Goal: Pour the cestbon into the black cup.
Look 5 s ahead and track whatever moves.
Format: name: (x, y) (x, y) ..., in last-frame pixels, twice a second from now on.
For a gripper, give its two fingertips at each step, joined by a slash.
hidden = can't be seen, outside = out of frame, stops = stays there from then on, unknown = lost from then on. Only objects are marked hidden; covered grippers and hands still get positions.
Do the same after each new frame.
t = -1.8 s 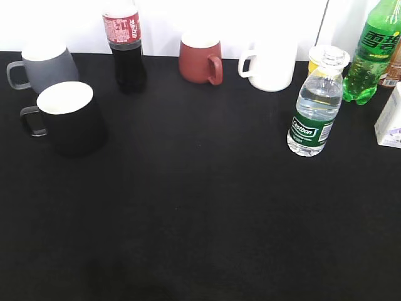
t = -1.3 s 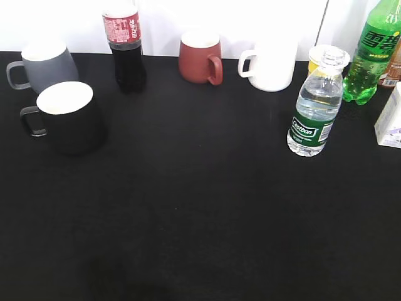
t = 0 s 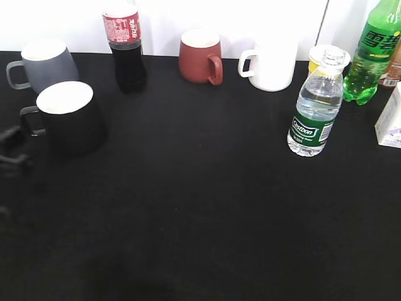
black mug with white interior: (70, 119) (70, 119) (70, 117) (80, 118) (99, 112) (118, 105) (118, 105) (118, 105) (118, 105) (176, 127) (243, 134)
clear Cestbon water bottle: (316, 106) (316, 106) (316, 106) (316, 106) (316, 106) (316, 106) (317, 106) (318, 105) (319, 104) (336, 65) (346, 33)
robot's left gripper: outside/(16, 133) (15, 145)/(35, 143) (15, 125)/(35, 124) (44, 104)/(55, 105) (49, 55)/(52, 56) (99, 73)/(102, 75) (98, 73)/(101, 74) (98, 73)/(101, 74) (98, 73)/(101, 74) (133, 85)/(135, 87) (233, 85)/(235, 87)
robot's right gripper: outside outside outside outside outside outside (398, 74)/outside (315, 136)/(353, 127) (290, 117)/(320, 109) (299, 91)/(325, 82) (313, 54)/(337, 16)

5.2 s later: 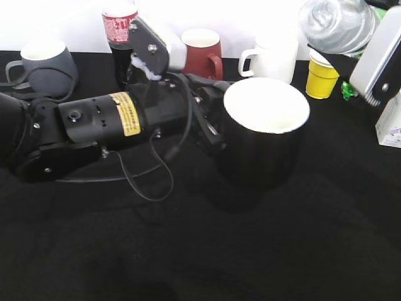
black mug with white interior: (261, 132) (267, 132) (266, 136) (264, 141) (238, 109) (124, 86) (120, 107) (118, 114) stops
clear Cestbon water bottle: (348, 28) (347, 29) (346, 30) (348, 30) (364, 19) (368, 26) (368, 27) (357, 42) (340, 64) (323, 86) (316, 94)
robot's left gripper: (239, 90)/(241, 92) (247, 86)/(249, 88) (243, 95)/(246, 97) (245, 103)/(248, 105) (221, 69)/(224, 71) (90, 60)/(93, 61) (94, 96)/(97, 96) (50, 118)/(63, 120) (41, 94)/(55, 98) (44, 134)/(57, 136) outside
robot's right gripper: (315, 39)/outside (325, 34)/outside (329, 32)/outside (331, 29)/outside (322, 19)/outside (338, 24)/(370, 17) (338, 25)/(371, 18) (310, 66)/(337, 60) (290, 107)/(319, 101) (332, 125)/(369, 114) outside

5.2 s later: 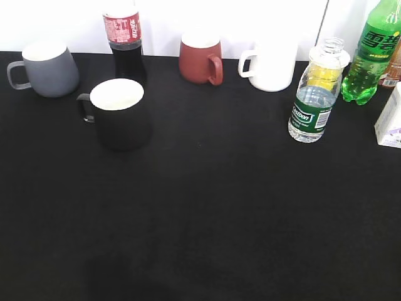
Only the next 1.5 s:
robot's right gripper: outside outside (321, 102)/outside outside

